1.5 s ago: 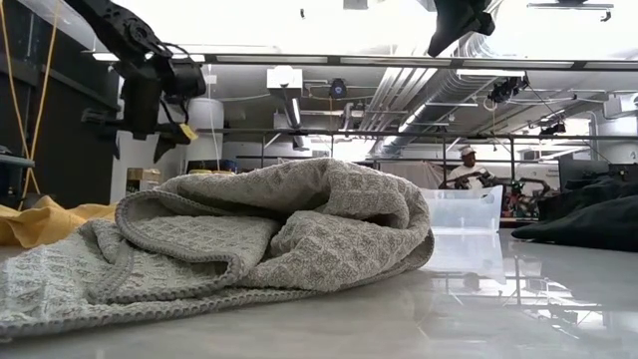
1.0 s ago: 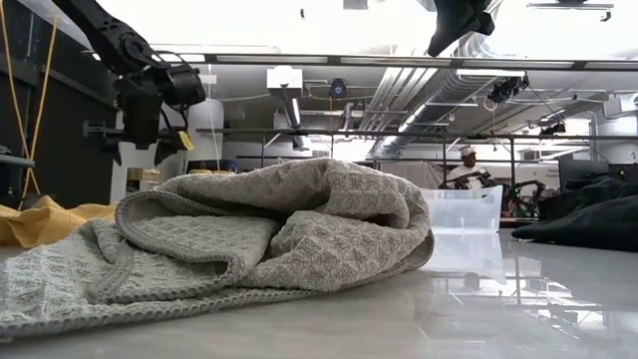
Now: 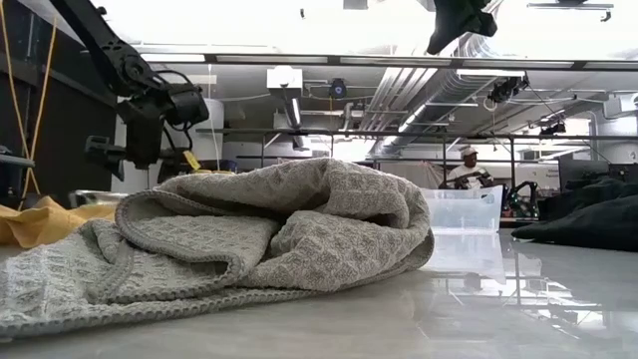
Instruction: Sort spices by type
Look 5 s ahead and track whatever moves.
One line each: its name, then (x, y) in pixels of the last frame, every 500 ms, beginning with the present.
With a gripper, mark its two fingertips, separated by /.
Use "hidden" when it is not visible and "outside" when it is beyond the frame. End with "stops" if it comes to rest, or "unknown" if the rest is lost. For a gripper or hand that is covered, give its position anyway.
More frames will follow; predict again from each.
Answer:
spice jar with gold lid and dark label: (108, 206) (107, 206) (106, 206) (106, 205) (106, 199) (121, 138) (204, 62) (292, 57) (314, 47) (315, 47) (325, 57)
robot's left gripper: (126, 179)/(158, 182) (129, 179)/(161, 182) (95, 172)/(127, 178) (96, 205)/(127, 213) (94, 209)/(116, 218) (115, 144)/(135, 140) (219, 71)/(226, 57) (306, 70)/(308, 66) (322, 59)/(323, 56) (322, 58)/(324, 55) (311, 58)/(314, 60)
robot's right gripper: (430, 55)/(430, 55) (425, 52)/(425, 52) (423, 52)/(423, 52) (417, 48)/(417, 48) (417, 48)/(417, 48) (400, 35)/(400, 35) (358, 2)/(361, 10) (324, 3)/(330, 24) (328, 17)/(333, 35) (322, 25)/(328, 41) (334, 40)/(340, 50)

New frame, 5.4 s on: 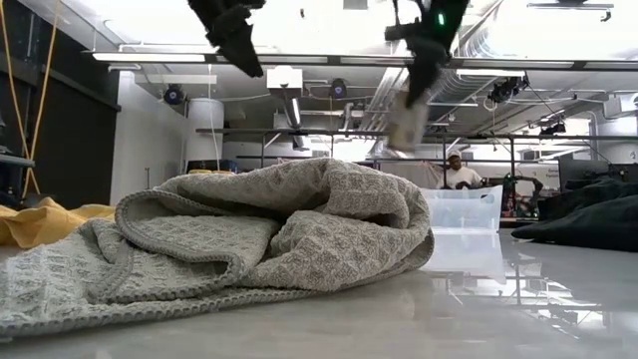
spice jar with gold lid and dark label: (407, 122) (457, 172) (463, 194) (459, 199) stops
robot's left gripper: (254, 76)/(261, 75) (229, 67)/(243, 51) (229, 67)/(244, 49) (228, 68)/(242, 51) (222, 75)/(234, 61) (227, 70)/(240, 55) (241, 53)/(252, 35) stops
robot's right gripper: (409, 112)/(414, 109) (451, 165)/(472, 161) (452, 188)/(476, 185) (442, 187)/(473, 184) (453, 163)/(477, 157) (466, 86)/(486, 104) outside outside outside outside outside

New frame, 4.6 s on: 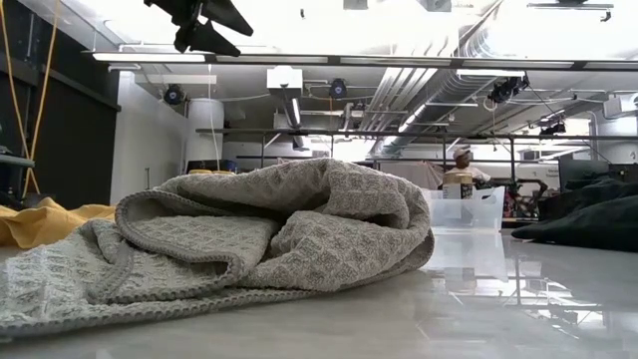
spice jar with gold lid and dark label: hidden hidden (465, 74) (472, 131) (475, 173) (480, 197) stops
robot's right gripper: outside outside (533, 30)/(542, 60) (469, 131)/(494, 134) (471, 169)/(496, 168) (470, 171)/(500, 170) (471, 153)/(498, 155) (542, 65)/(561, 91) outside outside outside

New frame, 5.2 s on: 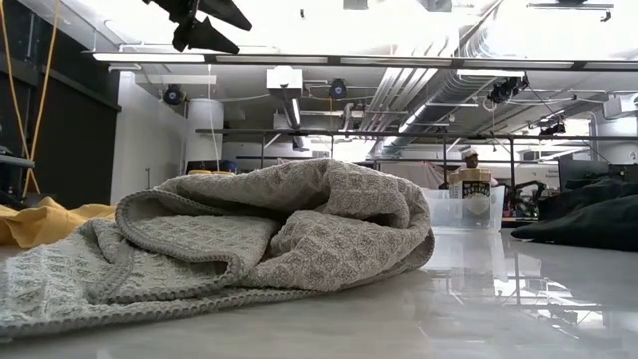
robot's left gripper: (240, 51)/(250, 30) (239, 51)/(251, 29) (240, 34)/outside (235, 39)/(242, 5) (234, 40)/(243, 5) (208, 60)/(212, 24) (65, 96)/(32, 55) (74, 14)/outside (93, 14)/outside outside outside
robot's right gripper: outside (397, 118)/(404, 122) (345, 164)/(357, 165) (351, 205)/(366, 204) (339, 204)/(366, 205) (344, 160)/(366, 160) (368, 93)/(386, 96) (391, 65)/(403, 78) (463, 127)/(480, 145) (468, 138)/(484, 161) (464, 140)/(479, 160)

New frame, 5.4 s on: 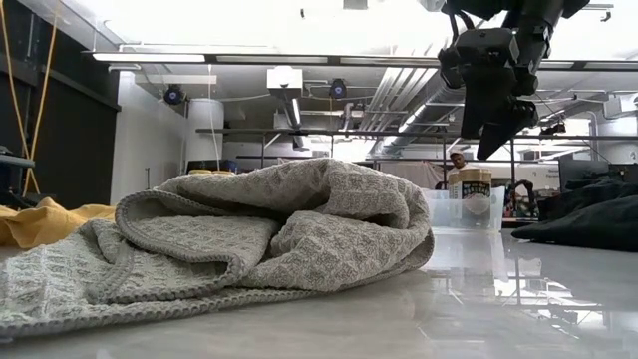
spice jar with gold and white label: hidden hidden hidden hidden hidden hidden hidden hidden (78, 168) (194, 179) (335, 190)
robot's left gripper: outside outside outside outside outside outside outside outside outside (221, 134)/(221, 134) (334, 159)/(334, 159)

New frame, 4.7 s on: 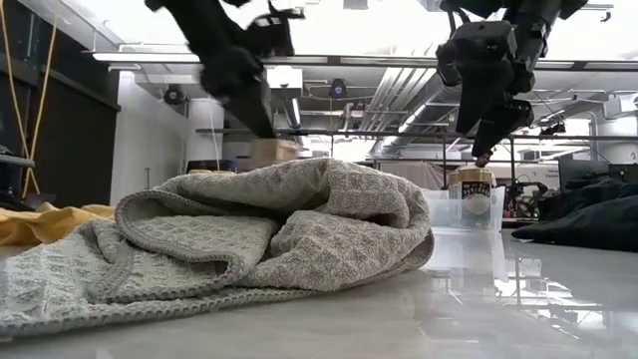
spice jar with gold and white label: (272, 187) (377, 192) (396, 194) (416, 195) (432, 196) (432, 196) (432, 196) (432, 196) (432, 196) (436, 146) (439, 118)
robot's left gripper: (277, 144)/(277, 144) (377, 155)/(377, 155) (417, 108)/(417, 108) (317, 28)/(317, 28) outside outside (249, 5)/(249, 5) (245, 18)/(245, 18) outside outside (256, 20)/(256, 20)
robot's right gripper: (458, 136)/(473, 158) (453, 105)/(470, 134) (447, 47)/(460, 77) (416, 83)/(426, 102) (419, 108)/(425, 119) (421, 112)/(438, 126) (421, 128)/(427, 136) (421, 175)/(424, 174) (421, 181)/(425, 180) (425, 156)/(428, 156) (426, 107)/(444, 106)

